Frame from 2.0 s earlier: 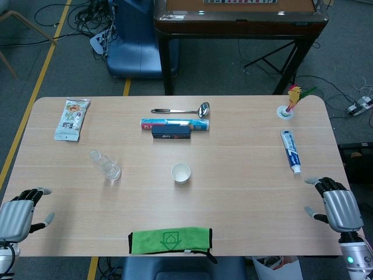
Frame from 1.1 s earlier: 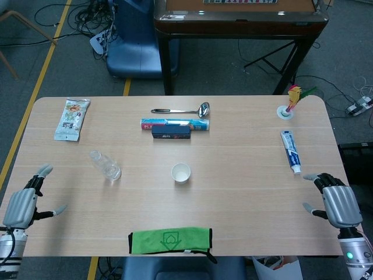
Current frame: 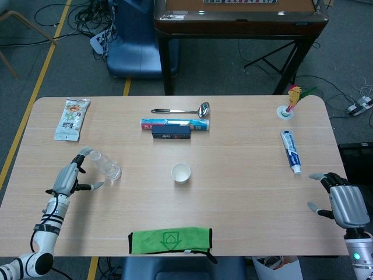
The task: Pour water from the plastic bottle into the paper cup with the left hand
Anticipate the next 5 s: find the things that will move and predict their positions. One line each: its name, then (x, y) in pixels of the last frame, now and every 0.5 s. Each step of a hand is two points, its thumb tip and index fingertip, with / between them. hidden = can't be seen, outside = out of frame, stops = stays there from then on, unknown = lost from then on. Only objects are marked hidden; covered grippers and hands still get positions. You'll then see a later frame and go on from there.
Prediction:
clear plastic bottle: (106, 166) (107, 166) (108, 165) (109, 165) (110, 166) (110, 165) (113, 166) (119, 170) (124, 172) (126, 174) (128, 177)
left robot hand: (103, 183)/(92, 149) (113, 180)/(101, 146) (116, 177)/(105, 147) (119, 176)/(110, 150) (121, 174)/(113, 154) (122, 173)/(112, 154) (125, 173)/(116, 155) (127, 178)/(123, 158) (123, 181)/(124, 158) (122, 182)/(126, 160) (123, 183)/(129, 162)
right robot hand: (308, 203)/(309, 176) (309, 203)/(310, 176) (311, 203)/(312, 176) (312, 202)/(314, 175) (313, 203)/(315, 175) (313, 203)/(315, 175) (311, 204)/(313, 177) (309, 205)/(310, 178) (311, 205)/(312, 177) (313, 204)/(315, 176) (316, 203)/(319, 175)

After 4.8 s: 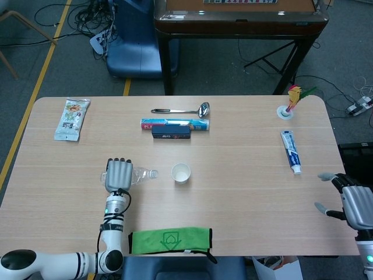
clear plastic bottle: (127, 177) (129, 176) (131, 175) (133, 173) (135, 172) (137, 172) (138, 172) (138, 172) (139, 172) (142, 174) (146, 173)
left robot hand: (123, 183)/(129, 163) (123, 182)/(130, 162) (126, 181)/(134, 161) (129, 179)/(136, 159) (131, 179)/(138, 158) (133, 178)/(140, 158) (133, 178)/(140, 158) (133, 178)/(141, 158) (134, 179)/(142, 159) (139, 180)/(145, 159) (146, 180)/(147, 159)

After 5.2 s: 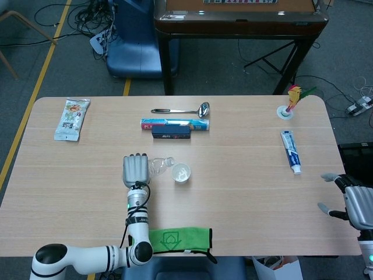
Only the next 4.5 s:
clear plastic bottle: (146, 170) (132, 164) (123, 163) (122, 165) (121, 167) (121, 169) (119, 172) stops
left robot hand: (147, 177)/(145, 156) (141, 170)/(130, 151) (135, 168)/(118, 151) (134, 169)/(118, 152) (133, 170)/(119, 152) (132, 174)/(116, 148) (130, 178)/(114, 151) (128, 185)/(114, 155) (119, 192)/(107, 158) (94, 202)/(84, 166)
right robot hand: (318, 204)/(321, 176) (318, 204)/(321, 177) (317, 205)/(319, 177) (317, 205)/(320, 177) (320, 204)/(322, 177) (319, 204)/(322, 177) (318, 205)/(321, 177) (317, 205)/(319, 177) (316, 206)/(319, 178) (311, 208)/(312, 181)

